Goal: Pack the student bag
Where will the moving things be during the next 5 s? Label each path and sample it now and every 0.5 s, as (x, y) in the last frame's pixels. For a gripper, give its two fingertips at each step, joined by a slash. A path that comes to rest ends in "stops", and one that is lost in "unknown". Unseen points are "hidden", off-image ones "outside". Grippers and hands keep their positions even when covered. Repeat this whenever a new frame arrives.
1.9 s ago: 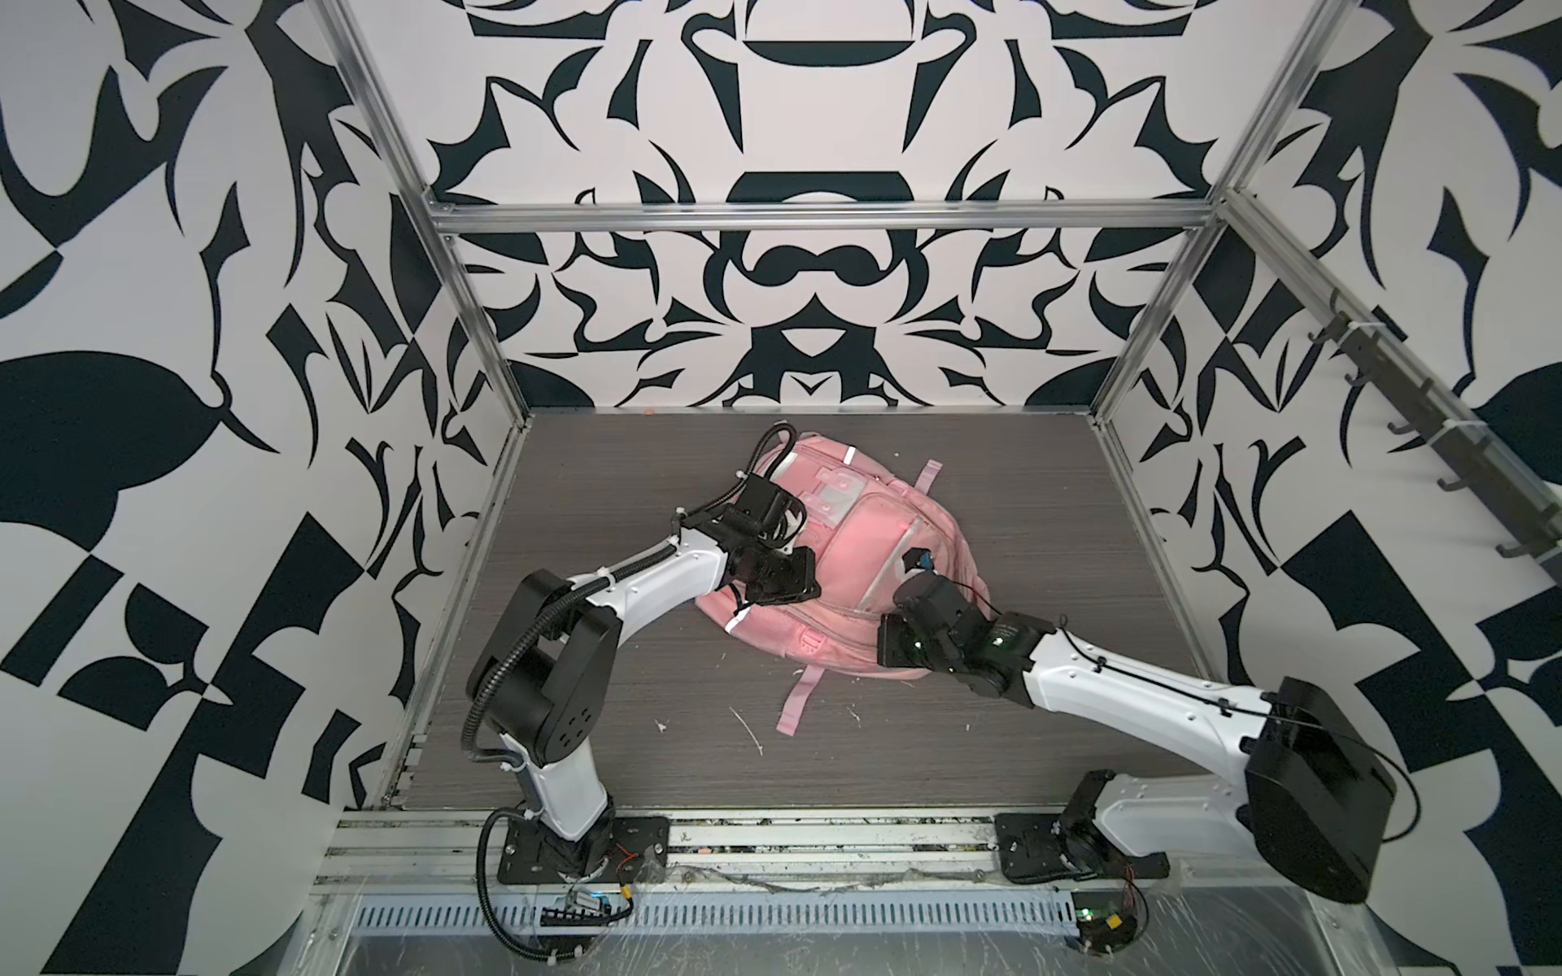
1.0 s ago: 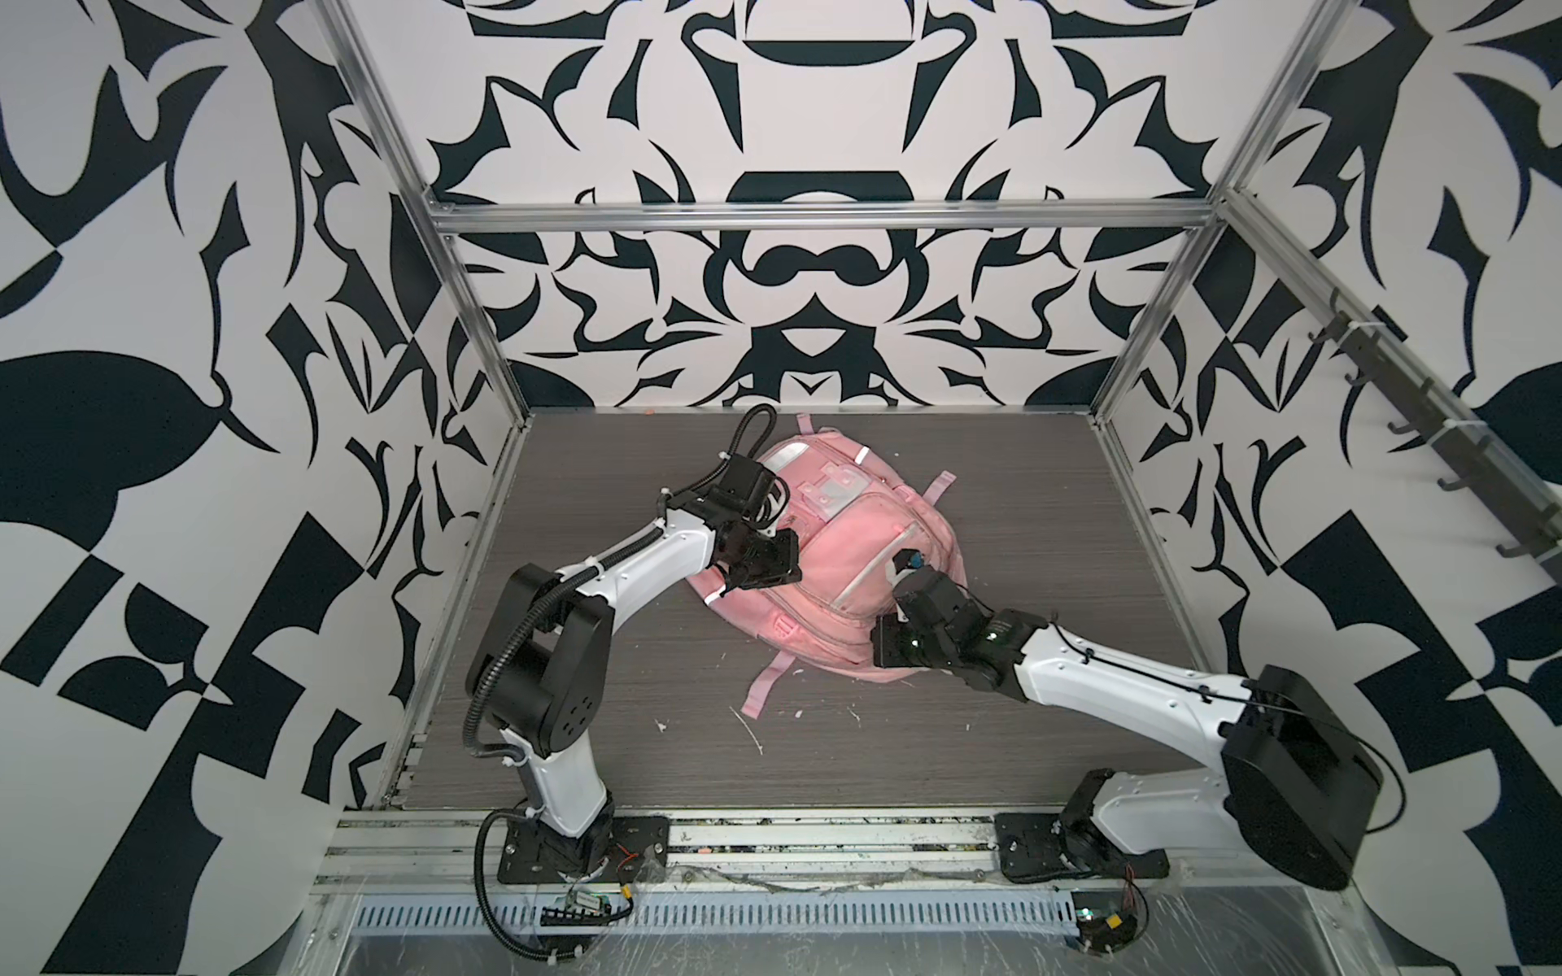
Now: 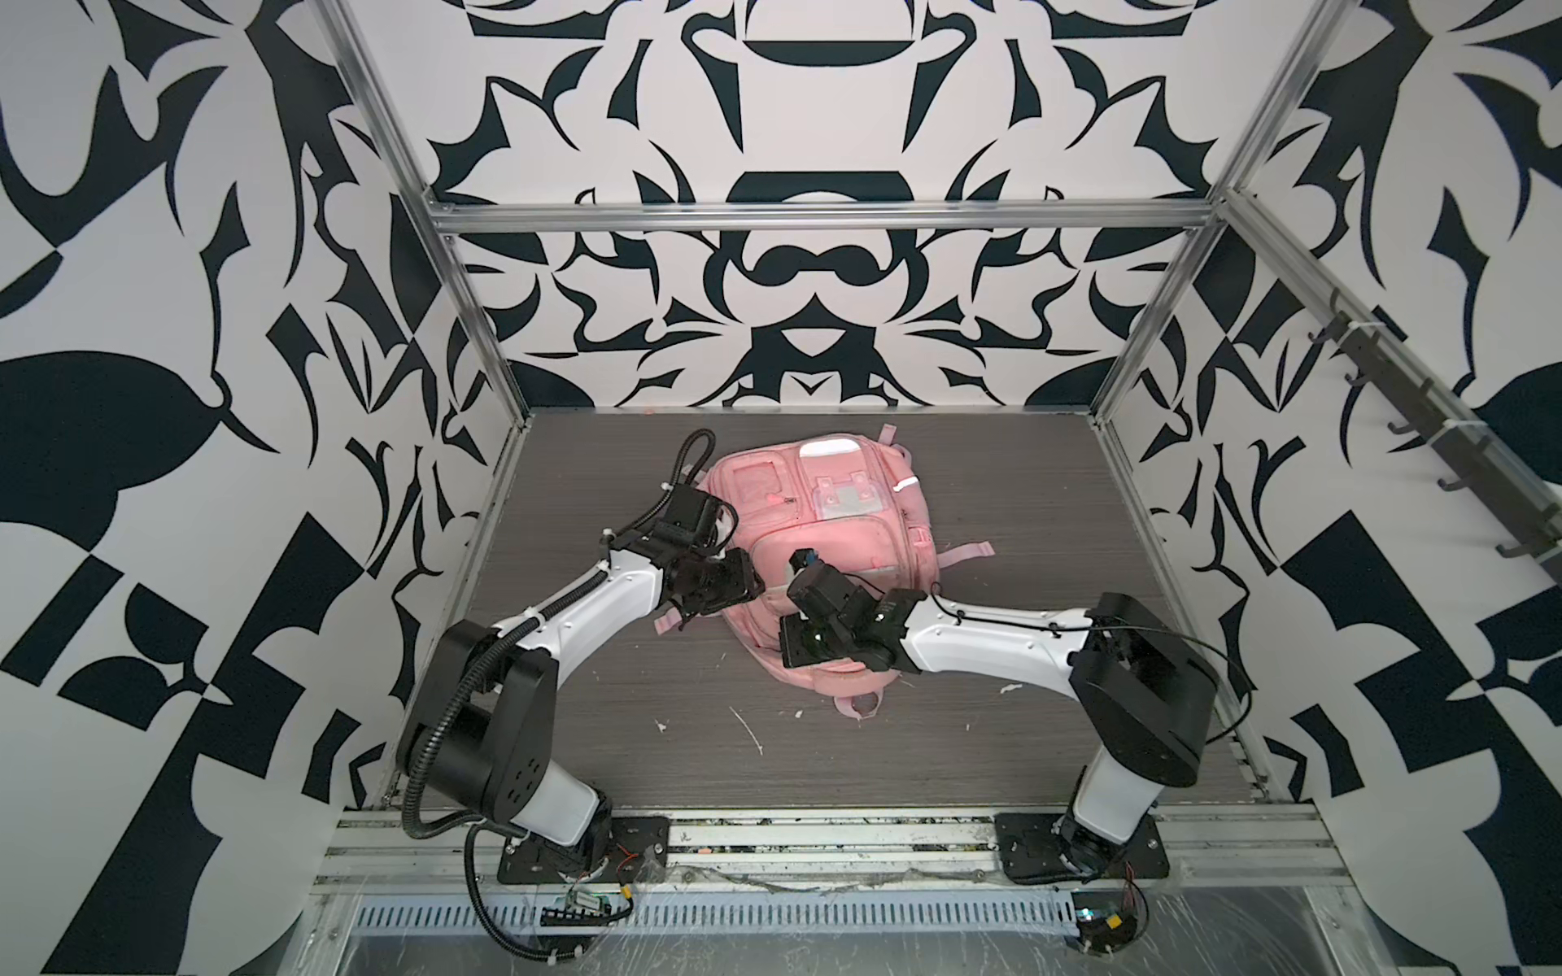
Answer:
robot's left gripper: (740, 596)/(764, 588) (767, 603)/(778, 599) (768, 600)/(773, 598) (756, 594)/(760, 593) (751, 594)/(756, 593) (754, 571)/(759, 569) (723, 556)/(751, 542) (721, 601)/(750, 586) (746, 613)/(767, 603) stops
robot's right gripper: (782, 641)/(785, 641) (779, 642)/(781, 641) (786, 639)/(789, 639) (843, 626)/(846, 626) (863, 624)/(865, 624) (848, 636)/(850, 636) (803, 653)/(805, 652) (788, 655)/(790, 654) (777, 660)/(779, 659) (787, 660)/(789, 659) (838, 645)/(840, 644)

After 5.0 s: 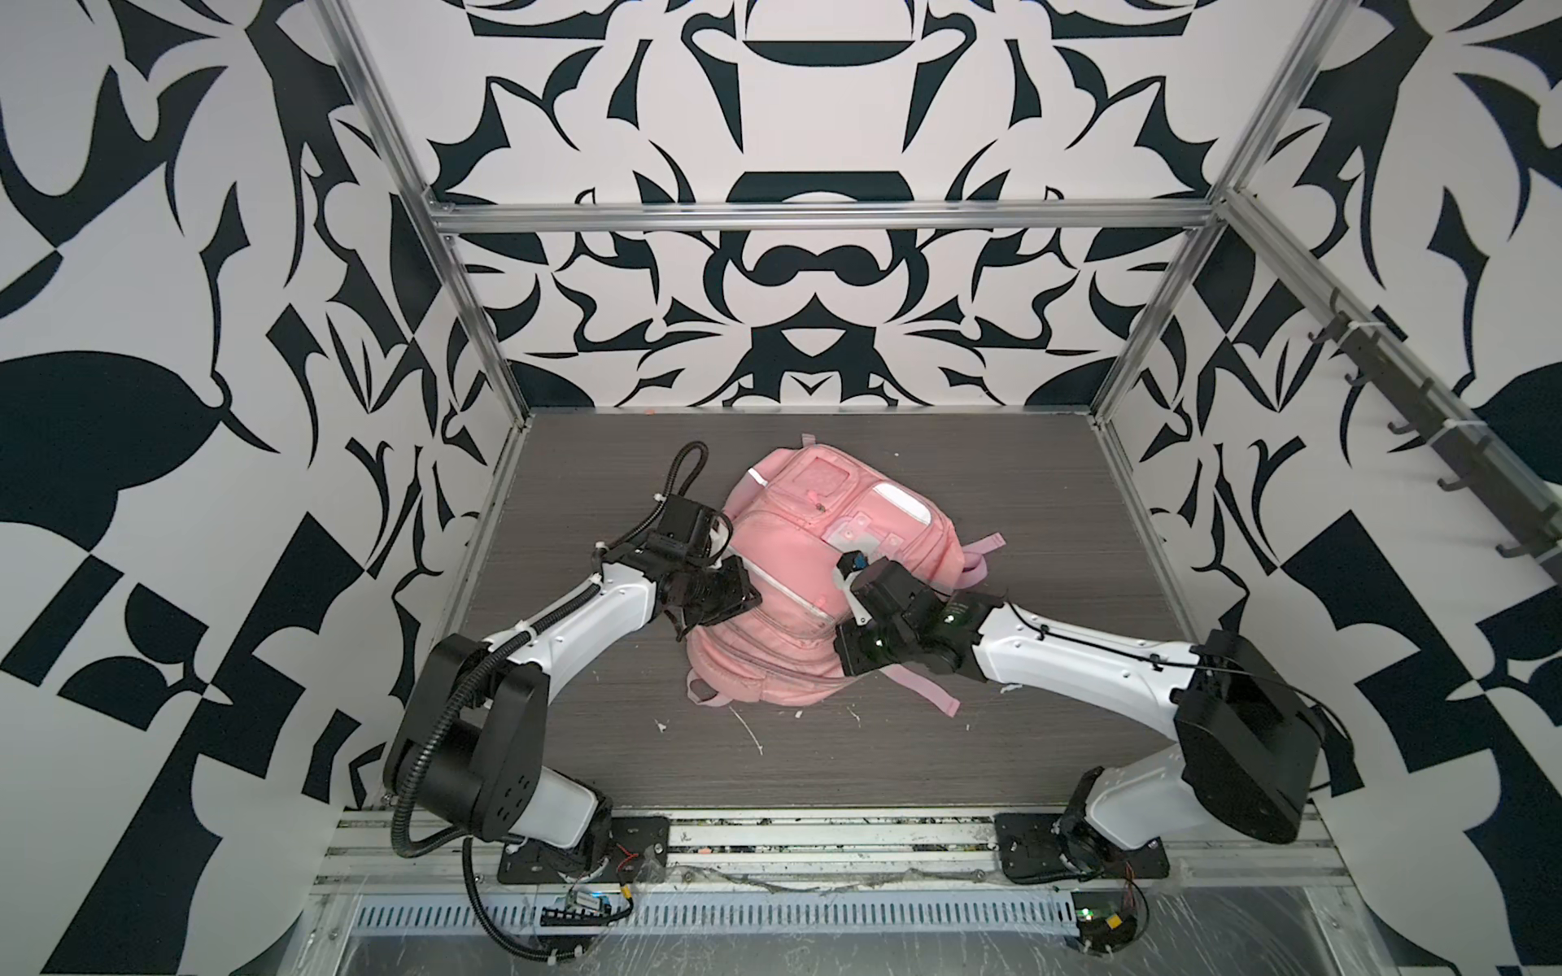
pink backpack: (818, 571) (820, 569) (827, 554) (842, 510) stops
robot's left gripper: (747, 603)/(757, 598) (749, 599)/(759, 595) (756, 594)/(767, 589) (761, 535)/(773, 529) (745, 529)/(767, 519) (718, 521)/(759, 506) (670, 546)/(727, 529) (641, 569)/(701, 555) (607, 572)/(672, 565) (581, 580)/(646, 574) (577, 567)/(637, 560)
robot's right gripper: (838, 645)/(840, 644) (848, 633)/(850, 633) (855, 620)/(858, 620) (858, 570)/(865, 571) (849, 563)/(876, 565) (868, 568)/(914, 568) (909, 552)/(967, 554) (976, 544)/(1039, 558) (997, 554)/(1063, 566) (1001, 567)/(1068, 574) (999, 567)/(1064, 572)

